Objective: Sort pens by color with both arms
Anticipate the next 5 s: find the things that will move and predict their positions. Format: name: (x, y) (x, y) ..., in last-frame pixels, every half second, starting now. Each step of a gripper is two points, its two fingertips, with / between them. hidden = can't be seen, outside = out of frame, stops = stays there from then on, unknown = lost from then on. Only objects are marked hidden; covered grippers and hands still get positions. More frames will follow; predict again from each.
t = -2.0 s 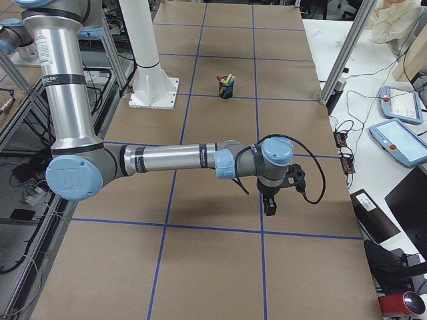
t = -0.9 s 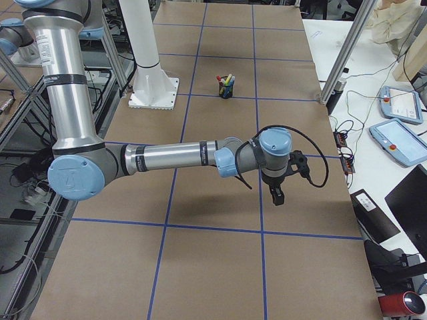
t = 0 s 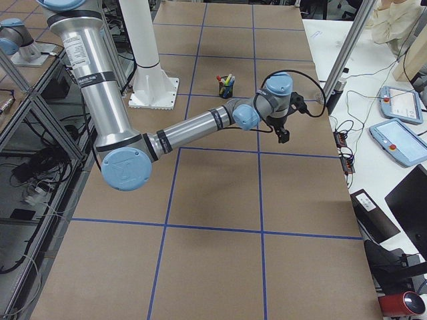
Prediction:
robot's right gripper: (270, 128)/(280, 144) (261, 95)/(274, 108) (250, 79)/(262, 90) (241, 71)/(251, 82) (238, 67)/(247, 79) (235, 70)/(243, 81) (231, 70)/(239, 80) (232, 70)/(240, 79) (231, 73)/(238, 80) stops

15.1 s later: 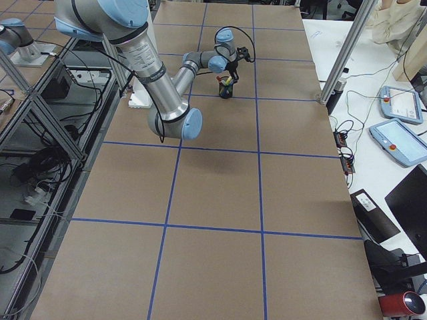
blue pen: (227, 87) (228, 83) (233, 81) (239, 80) (239, 86) (239, 92) (242, 94) (247, 94) (251, 94) (251, 98) (251, 101)
robot's left gripper: outside outside outside outside outside outside (248, 1)/(247, 5) (246, 8)/(245, 11) stops
robot's right gripper: (235, 80)/(236, 82) (235, 77)/(236, 79) (240, 74)/(241, 76) (249, 72)/(250, 74) (250, 77)/(250, 79) (248, 87)/(249, 89) (257, 86)/(258, 88) (262, 88)/(263, 90) (260, 89)/(261, 91) (257, 90)/(258, 92) (258, 86)/(260, 94)

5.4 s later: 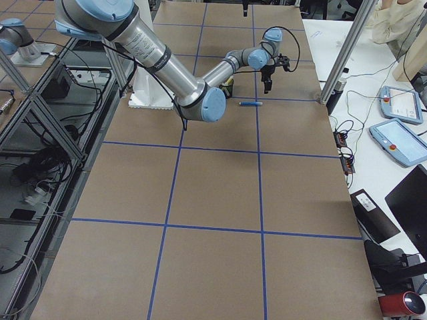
robot's left gripper: (245, 19)/(245, 22) (237, 34)/(238, 38) (230, 49)/(230, 53) (229, 62)/(229, 68) (222, 69)/(221, 75) (219, 73)/(218, 78) (219, 76)/(218, 80) stops
robot's right gripper: (268, 81)/(271, 92) (278, 89)/(282, 103) (284, 100)/(288, 116) (286, 106)/(290, 122) stops

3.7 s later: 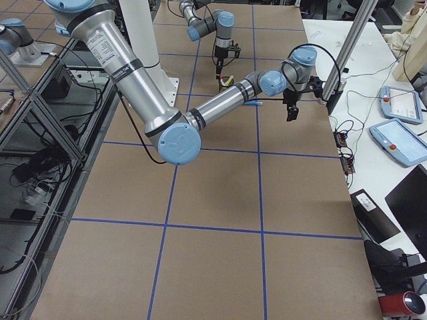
white marker with red cap: (223, 85) (223, 85) (223, 85) (224, 85) (224, 84) (226, 78) (233, 69) (244, 67) (259, 71) hidden hidden
robot's left gripper: (218, 77)/(218, 80) (219, 78)/(218, 80) (219, 77)/(218, 80) (218, 78)/(218, 79) (218, 77)/(217, 78) (218, 70)/(217, 72) (224, 61)/(223, 62) (232, 57)/(231, 57) (245, 64)/(245, 66) (265, 71)/(266, 72) (266, 75)/(267, 76)

